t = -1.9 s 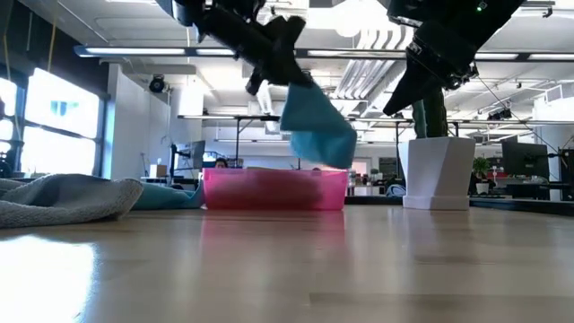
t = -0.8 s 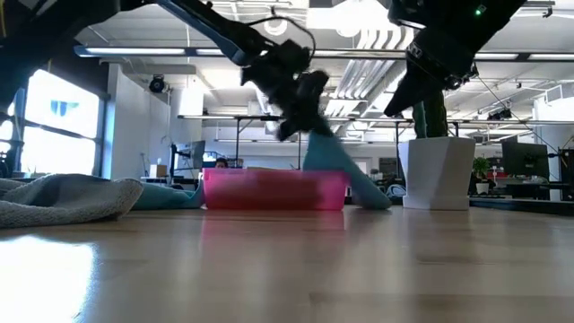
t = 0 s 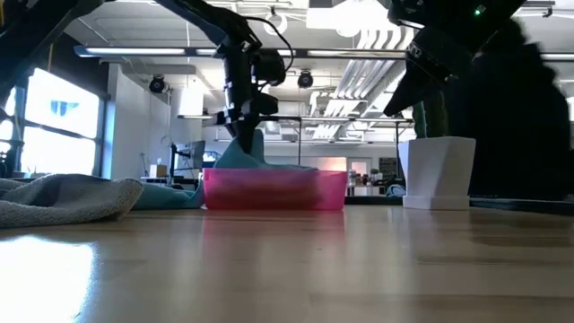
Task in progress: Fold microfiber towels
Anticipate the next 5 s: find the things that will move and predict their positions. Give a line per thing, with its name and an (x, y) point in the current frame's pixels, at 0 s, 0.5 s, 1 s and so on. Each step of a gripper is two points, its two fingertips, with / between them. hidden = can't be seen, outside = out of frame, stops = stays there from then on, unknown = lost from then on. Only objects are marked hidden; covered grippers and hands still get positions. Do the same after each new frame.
gray microfiber towel: (49, 201) (49, 201) (49, 201) (49, 201) (52, 202) (61, 208) (63, 209) (63, 209) (74, 210) (127, 214) (181, 217)
robot's left gripper: (243, 157)/(244, 157) (233, 150)/(238, 153) (195, 128)/(200, 131) (109, 128)/(101, 135) outside (88, 187)/(77, 173) (69, 110)/(34, 69) outside outside outside outside
robot's right gripper: (385, 115)/(388, 113) (385, 115)/(388, 113) (390, 120)/(393, 118) (387, 121)/(390, 119) (367, 116)/(372, 117) (354, 115)/(359, 118) (245, 63)/(256, 75) (133, 136)/(155, 139) (111, 203)/(134, 199) (175, 240)/(190, 230) (355, 185)/(349, 173)

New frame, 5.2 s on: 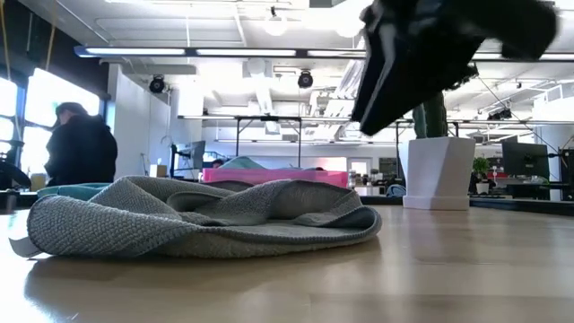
gray microfiber towel: (203, 219) (203, 219) (203, 219) (217, 219) (240, 218) (263, 217) (274, 216) (282, 214) (285, 214) (289, 214) (298, 214)
robot's left gripper: outside (95, 116)/(75, 100) (158, 120)/(154, 109) (158, 119)/(153, 110) (158, 119)/(153, 110) (140, 130)/(132, 116) (174, 123)/(175, 114) (222, 149)/(228, 148) (220, 161)/(225, 160) stops
robot's right gripper: (363, 136)/(356, 124) (391, 166)/(388, 154) (316, 166)/(324, 170) (299, 150)/(317, 166) (283, 182)/(303, 195) (348, 235)/(348, 223) (356, 206)/(354, 193) (328, 197)/(336, 190) (317, 219)/(328, 216) (323, 222)/(325, 221) (337, 209)/(339, 209)

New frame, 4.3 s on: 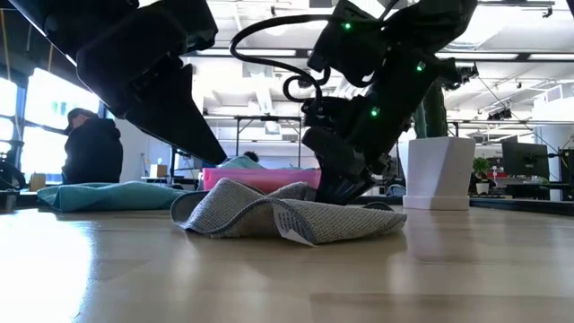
gray microfiber towel: (285, 214) (294, 214) (303, 214) (311, 212) (317, 207) (324, 202) (333, 192) (336, 177) (340, 149) (369, 127) (382, 115)
robot's left gripper: (217, 163)/(222, 163) (217, 163)/(222, 163) (217, 163)/(222, 163) (217, 163)/(222, 163) (217, 163)/(222, 162) (238, 150)/(246, 150) (321, 82)/(330, 85) (314, 120)/(323, 130) (300, 119)/(312, 129) (307, 122)/(320, 127) (304, 157)/(314, 154)
robot's right gripper: (318, 221)/(327, 219) (331, 207)/(332, 207) (342, 212)/(345, 211) (354, 214)/(358, 212) (361, 201)/(363, 200) (366, 171)/(366, 171) (366, 116)/(366, 116) (349, 72)/(349, 72) (363, 9)/(363, 9) outside outside

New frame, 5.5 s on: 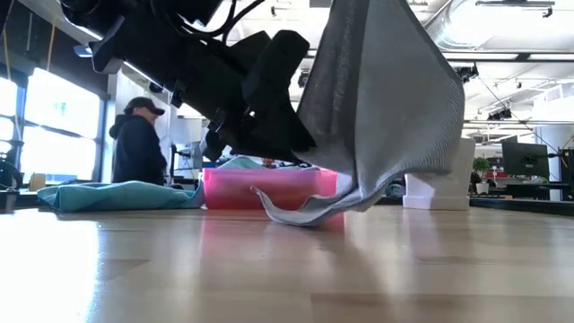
gray microfiber towel: (377, 106) (378, 109) (375, 118) (336, 111) (297, 103) (275, 127) (265, 170) (251, 193) (251, 200) (253, 204) (255, 208)
robot's left gripper: (303, 161)/(315, 155) (305, 161)/(316, 156) (267, 126)/(267, 125) (231, 24)/(231, 24) (230, 6)/(230, 6) (170, 95)/(170, 95) outside (128, 154)/(128, 154) (180, 168)/(180, 168) (173, 198)/(172, 198) (183, 196)/(182, 196)
robot's right gripper: outside outside outside outside (360, 30)/(360, 30) (389, 95)/(389, 95) (468, 128)/(468, 128) (417, 162)/(417, 162) (384, 177)/(384, 177) (375, 193)/(375, 193) (370, 190)/(370, 189)

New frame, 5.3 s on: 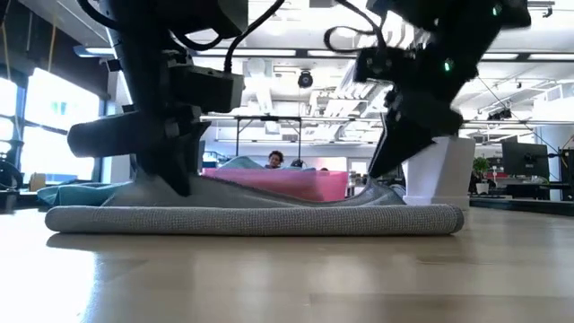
gray microfiber towel: (256, 211) (256, 214) (256, 214) (253, 223) (251, 223) (251, 223) (251, 223) (264, 223) (279, 223) (344, 219) (381, 197)
robot's left gripper: (189, 192)/(185, 196) (178, 179)/(167, 187) (113, 231)/(98, 240) (80, 260)/(67, 264) (80, 258)/(68, 262) (87, 254)/(76, 259) (99, 253)/(89, 257) (106, 250)/(97, 254) (125, 243)/(116, 247) (131, 215)/(118, 215) (102, 199)/(80, 196)
robot's right gripper: (371, 179)/(371, 175) (371, 158)/(374, 161) (466, 192)/(466, 189) (418, 185)/(421, 187) (388, 176)/(398, 184) (411, 205)/(418, 212) (404, 210)/(412, 222) (389, 216)/(398, 229) (413, 227)/(413, 227) (442, 219)/(442, 219) (433, 156)/(433, 156)

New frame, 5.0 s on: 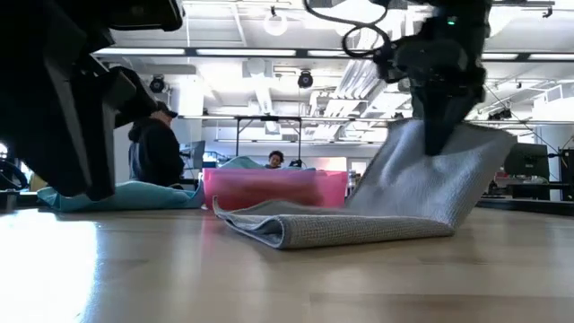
gray microfiber towel: (381, 197) (350, 196) (327, 187) (277, 192) (239, 196) (215, 196) (143, 199) (109, 201) (95, 213) (90, 219) (90, 220)
robot's left gripper: (102, 199)/(80, 196) (52, 210)/(18, 210) (113, 191)/(90, 196) (54, 191)/(14, 196) (17, 188)/outside outside outside outside outside outside outside
robot's right gripper: (433, 156)/(433, 156) (384, 155)/(384, 155) (376, 121)/(376, 121) (326, 148)/(326, 148) (308, 115)/(308, 115) (254, 137)/(254, 137) (180, 131)/(180, 131) (108, 130)/(109, 130) outside/(27, 116) (126, 134)/(151, 133) outside/(66, 144)

